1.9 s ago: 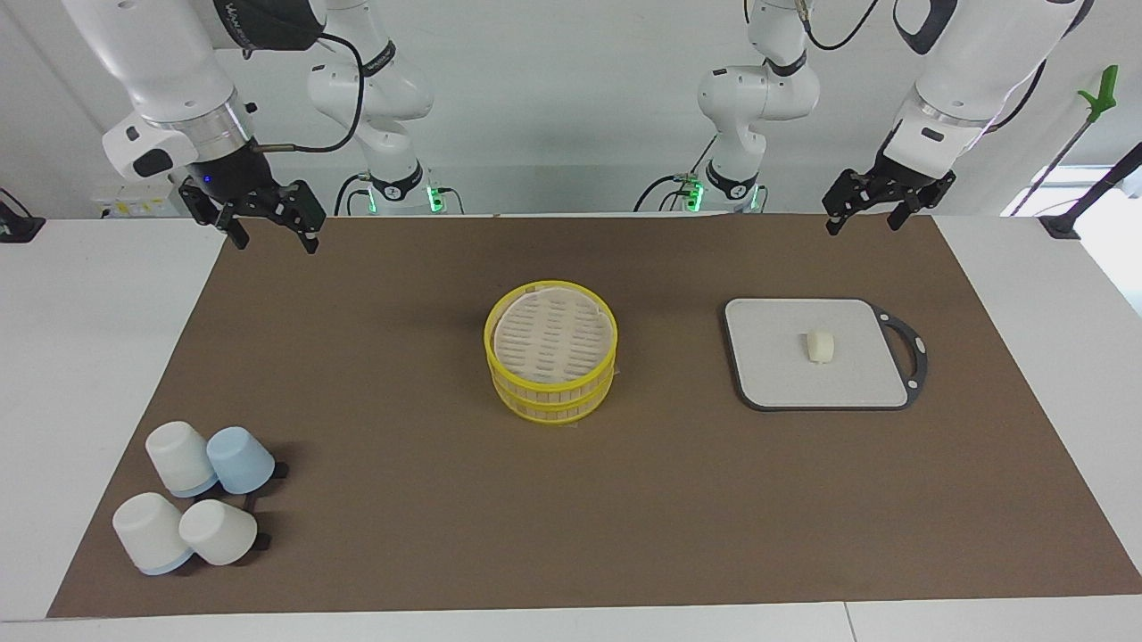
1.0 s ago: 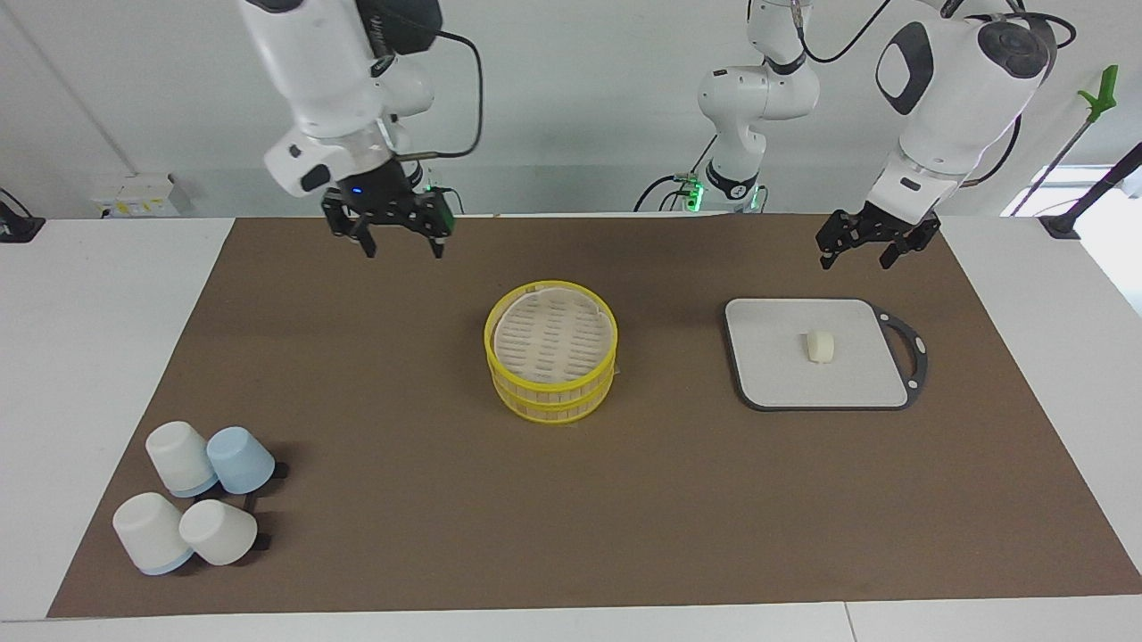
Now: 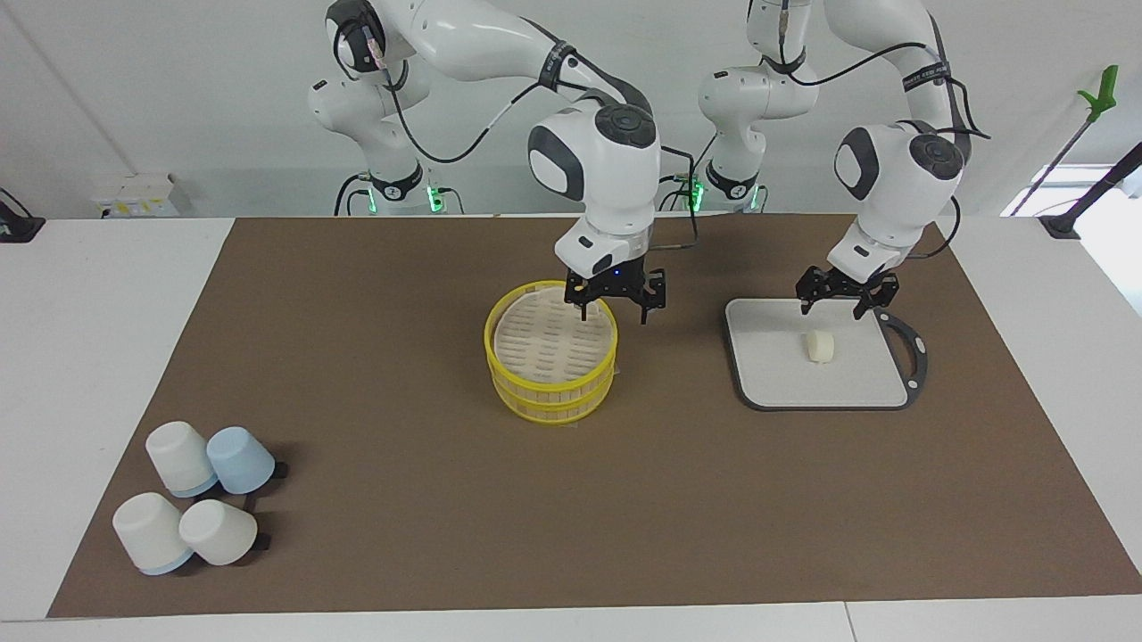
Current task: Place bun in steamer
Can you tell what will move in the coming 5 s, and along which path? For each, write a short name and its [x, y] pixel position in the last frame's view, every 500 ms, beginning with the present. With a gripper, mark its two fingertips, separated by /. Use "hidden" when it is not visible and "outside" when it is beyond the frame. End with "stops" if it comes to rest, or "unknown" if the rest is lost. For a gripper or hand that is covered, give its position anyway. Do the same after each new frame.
small white bun: [819, 346] [819, 346] [820, 347] [823, 348] [826, 345] [814, 321] [754, 288] [676, 297] [597, 321] [557, 337] [559, 342]
yellow-rimmed woven steamer lid: [551, 337] [551, 337] [551, 337] [552, 337] [552, 337] [519, 334] [433, 332] [363, 341] [308, 342] [283, 342] [297, 342]
robot's left gripper: [804, 317]/[852, 322] [800, 343]/[847, 346] [807, 350]/[836, 353] [814, 352]/[828, 353] [823, 345]/[834, 346] [814, 311]/[825, 311] [737, 292]/[748, 291] [596, 304]/[606, 303] [550, 339]/[560, 337] [550, 348]/[564, 345] [538, 346]/[584, 337]
robot's right gripper: [590, 321]/[642, 324] [587, 331]/[638, 331] [586, 333]/[627, 332] [599, 327]/[630, 326] [609, 332]/[615, 331] [596, 315]/[601, 315] [485, 325]/[490, 325] [379, 321]/[385, 320] [357, 319]/[363, 318] [360, 320]/[366, 318] [367, 318]/[373, 317]

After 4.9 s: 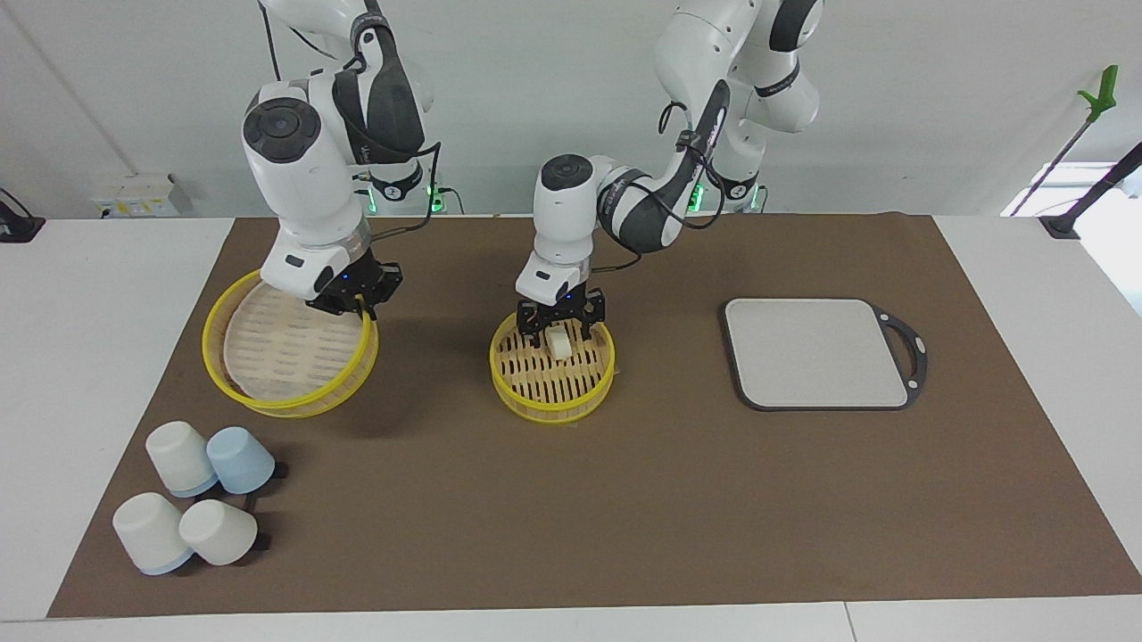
yellow-rimmed woven steamer lid: [289, 342] [334, 339] [459, 329] [534, 337] [547, 343] stops
robot's left gripper: [537, 347]/[580, 339] [633, 338]/[680, 320] [783, 311]/[833, 295] [841, 279]/[894, 268] [838, 253]/[892, 243] [832, 241]/[886, 235] [835, 227]/[889, 223] stops
robot's right gripper: [365, 319]/[371, 317] [406, 318]/[412, 317] [541, 301]/[547, 300] [605, 331]/[610, 330] [608, 337]/[613, 336] [607, 338]/[612, 338] [617, 325]/[622, 324] [616, 326]/[620, 325] stops

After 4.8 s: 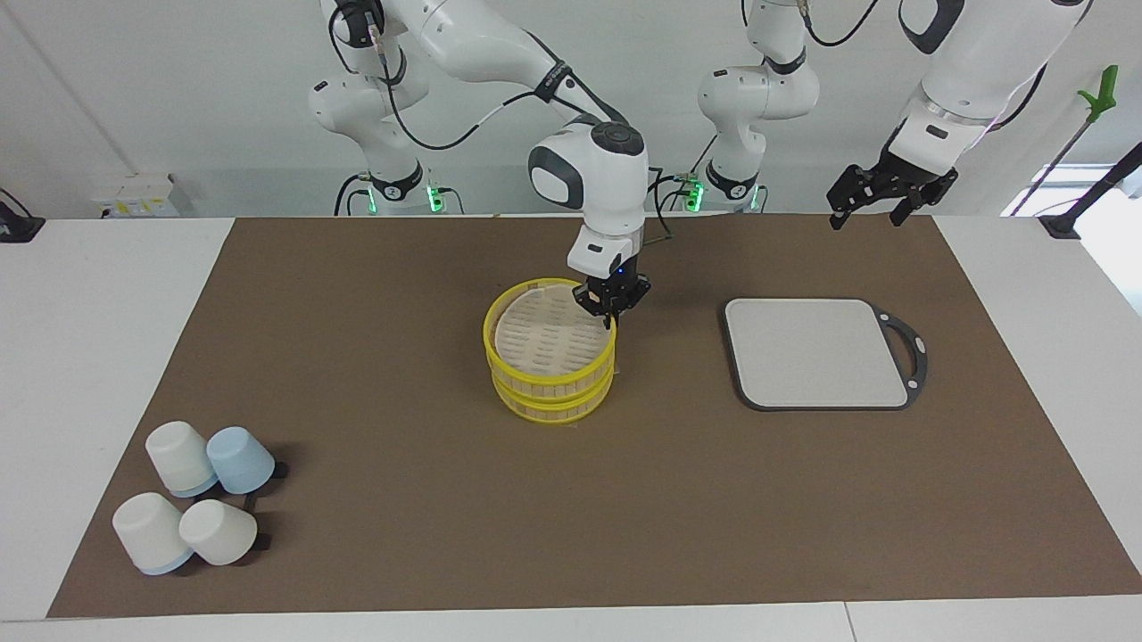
robot's right gripper: [608, 328]/[613, 327] [608, 330]/[612, 329] [609, 331]/[613, 331] [609, 334]/[614, 333] [610, 335]/[615, 334] [604, 337]/[619, 334] [546, 325]/[599, 322] [395, 271]/[457, 279] [287, 219]/[353, 219] [283, 244]/[349, 243] [285, 244]/[350, 244]

